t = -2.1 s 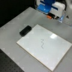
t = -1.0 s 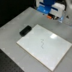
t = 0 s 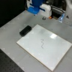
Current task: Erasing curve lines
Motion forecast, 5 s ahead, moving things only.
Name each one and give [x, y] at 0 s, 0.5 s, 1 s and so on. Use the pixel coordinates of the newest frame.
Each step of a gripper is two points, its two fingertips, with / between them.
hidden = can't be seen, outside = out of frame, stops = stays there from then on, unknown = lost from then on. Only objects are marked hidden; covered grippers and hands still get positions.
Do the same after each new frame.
gripper: [35, 15]/[43, 19] [31, 17]/[38, 21] [27, 17]/[34, 22] [25, 20]/[33, 23] [23, 21]/[31, 25] [22, 22]/[29, 26] [22, 22]/[29, 26] [22, 22]/[29, 26] [23, 23]/[30, 26] [24, 24]/[30, 28] [24, 26]/[30, 29]

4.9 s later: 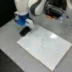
black whiteboard eraser: [26, 31] [26, 31] [26, 31] [26, 31] [26, 31] [26, 31] [26, 31] [25, 32] [25, 28] [25, 24] [26, 25]
gripper: [24, 25]/[30, 29] [24, 27]/[30, 31] [24, 28]/[30, 31] [23, 28]/[29, 32] [23, 29]/[29, 32] [23, 29]/[29, 32] [24, 29]/[28, 32] [24, 30]/[27, 32] [23, 26]/[27, 28] [24, 22]/[27, 24] [25, 23]/[28, 25]

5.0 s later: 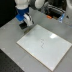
black whiteboard eraser: [26, 25] [29, 25] [33, 25] [34, 25] [35, 26] [37, 28] [39, 29] [40, 30] [41, 31] [42, 32] [42, 33]
gripper: [25, 23]/[28, 25] [28, 23]/[30, 26] [32, 23]/[34, 26] [33, 23]/[34, 27] [34, 24]/[35, 28] [36, 26]/[37, 29] [38, 26]/[39, 30] [40, 28]/[41, 32] [41, 29]/[42, 33] [42, 30]/[42, 33] [42, 31]/[42, 34]

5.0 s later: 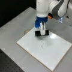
black whiteboard eraser: [42, 33] [43, 34] [43, 34] [43, 36] [42, 37] [43, 39] [43, 41] [43, 44] [44, 47] [45, 50] [46, 51]
gripper: [42, 31]/[42, 34] [42, 32]/[43, 35] [43, 32]/[43, 35] [42, 34]/[43, 37] [42, 35]/[43, 38] [42, 37]/[43, 40] [43, 40]/[43, 43] [42, 42]/[43, 45] [43, 45]/[44, 49] [44, 48]/[45, 52] [46, 51]/[47, 55]

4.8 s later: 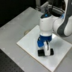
black whiteboard eraser: [46, 52] [46, 48] [44, 41] [39, 33] [35, 28] [31, 28] [28, 29] [26, 29] [25, 30] [24, 30] [24, 32]
gripper: [45, 50]/[46, 54] [46, 50]/[47, 54] [43, 36]/[45, 40] [39, 31]/[42, 35] [33, 25]/[37, 28] [29, 25]/[33, 27] [26, 27]/[30, 29] [25, 28]/[29, 30] [23, 28]/[27, 30] [22, 29]/[26, 31] [22, 30]/[26, 32]

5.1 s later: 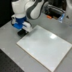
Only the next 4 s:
black whiteboard eraser: [24, 32] [24, 32] [24, 33] [25, 33] stops
gripper: [22, 30]/[26, 32] [23, 31]/[27, 33] [23, 31]/[27, 33] [23, 31]/[26, 33] [22, 31]/[28, 35] [22, 29]/[27, 33] [24, 25]/[29, 29] [27, 23]/[33, 27] [31, 23]/[38, 27]

